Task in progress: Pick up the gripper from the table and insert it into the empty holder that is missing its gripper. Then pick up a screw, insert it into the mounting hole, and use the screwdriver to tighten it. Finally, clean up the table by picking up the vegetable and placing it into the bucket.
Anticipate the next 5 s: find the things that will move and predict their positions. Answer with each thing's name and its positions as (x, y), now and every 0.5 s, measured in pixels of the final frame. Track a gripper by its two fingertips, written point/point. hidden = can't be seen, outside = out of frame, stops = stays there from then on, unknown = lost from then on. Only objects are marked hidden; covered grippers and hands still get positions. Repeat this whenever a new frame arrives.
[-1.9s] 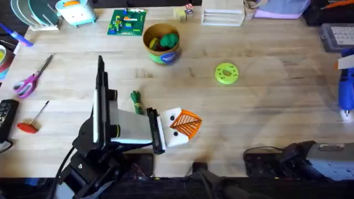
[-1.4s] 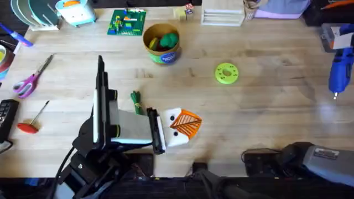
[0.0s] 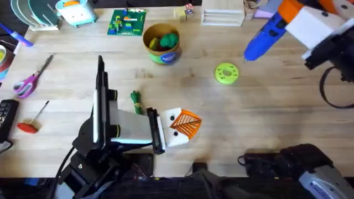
blue electric screwdriver: (274, 28) (233, 32) (195, 38) (172, 49) (167, 57) (165, 58) (163, 58) (161, 58) (160, 58) (166, 54) (180, 45)
left gripper: (201, 119)/(201, 121) (201, 119)/(201, 121) (201, 119)/(201, 121) (201, 119)/(201, 121) (201, 118)/(201, 120) (200, 115)/(200, 116) (198, 110)/(198, 112) (197, 108)/(197, 109) stops
right gripper: (279, 11)/(290, 6) (235, 24)/(252, 11) (184, 27)/(195, 14) (153, 44)/(163, 28) (147, 55)/(156, 39) (146, 57)/(154, 41) (143, 57)/(151, 42) (141, 57)/(149, 42) (141, 57)/(148, 42) (147, 51)/(155, 37) (163, 37)/(173, 24)

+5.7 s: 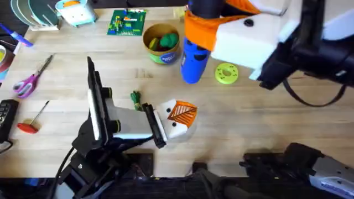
blue electric screwdriver: (200, 33) hidden hidden hidden hidden (239, 46) stops
left gripper: (197, 107)/(197, 109) (197, 107)/(197, 109) (197, 107)/(197, 109) (196, 106)/(198, 111) (195, 104)/(199, 113) (191, 95)/(204, 123) (188, 93)/(205, 123) (173, 90)/(194, 113) (117, 85)/(154, 88) (113, 77)/(155, 79) (115, 94)/(150, 80)
right gripper: (185, 18)/(198, 6) (208, 34)/(214, 22) (231, 50)/(230, 38) (232, 53)/(244, 37) (228, 53)/(257, 31) (224, 55)/(263, 28) (221, 62)/(257, 36) (216, 70)/(249, 45) (216, 66)/(251, 40) stops

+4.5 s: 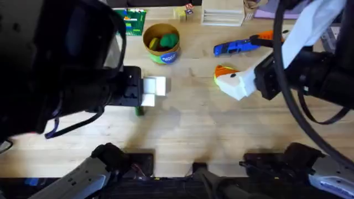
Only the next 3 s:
green toy asparagus bundle: (137, 103) (137, 103) (137, 103) (137, 103) (136, 74) (140, 32) (146, 33)
left gripper: (113, 77)/(155, 79) (115, 94)/(150, 80) (120, 106)/(148, 91) (128, 111)/(144, 102) (132, 79)/(140, 76) (135, 35)/(144, 33) (142, 35)/(150, 33)
right gripper: (216, 66)/(251, 40) (216, 66)/(250, 39) (216, 66)/(250, 37) (216, 65)/(249, 35) (215, 61)/(248, 30) stops

